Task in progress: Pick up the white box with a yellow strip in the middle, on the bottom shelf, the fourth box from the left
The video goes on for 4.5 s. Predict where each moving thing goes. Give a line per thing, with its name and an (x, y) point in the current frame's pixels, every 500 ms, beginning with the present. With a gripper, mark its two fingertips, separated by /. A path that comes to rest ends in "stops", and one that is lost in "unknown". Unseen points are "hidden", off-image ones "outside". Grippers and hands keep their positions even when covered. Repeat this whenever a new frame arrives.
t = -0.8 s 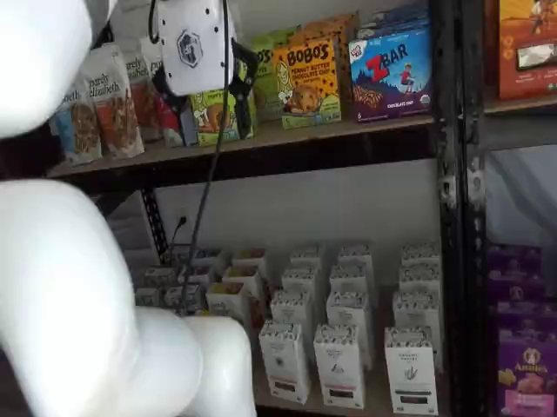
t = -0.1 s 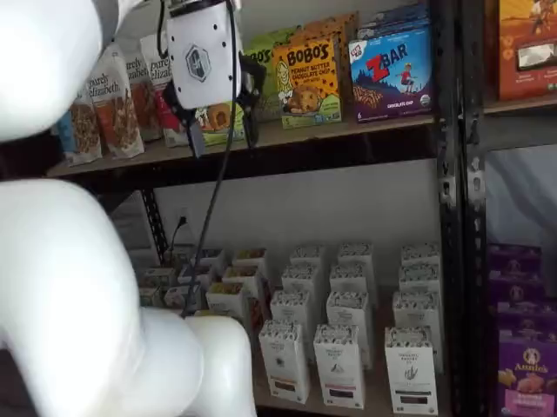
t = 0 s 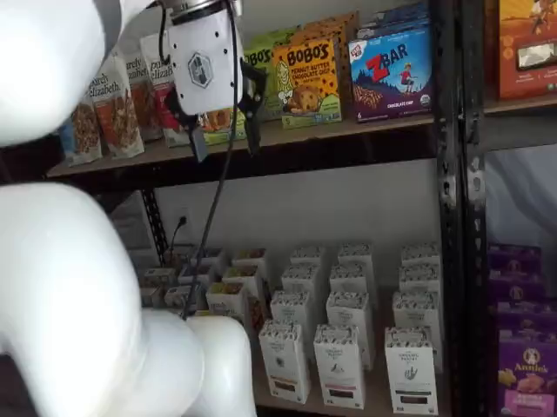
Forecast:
gripper: (204, 152)/(253, 144) (210, 199)/(255, 192) (214, 232)/(255, 224) (204, 263)/(243, 260) (203, 283)/(239, 280) (214, 299)/(248, 296) (229, 314)/(261, 312) (236, 328)/(267, 328) (243, 341)/(272, 341) (249, 333)/(278, 333)

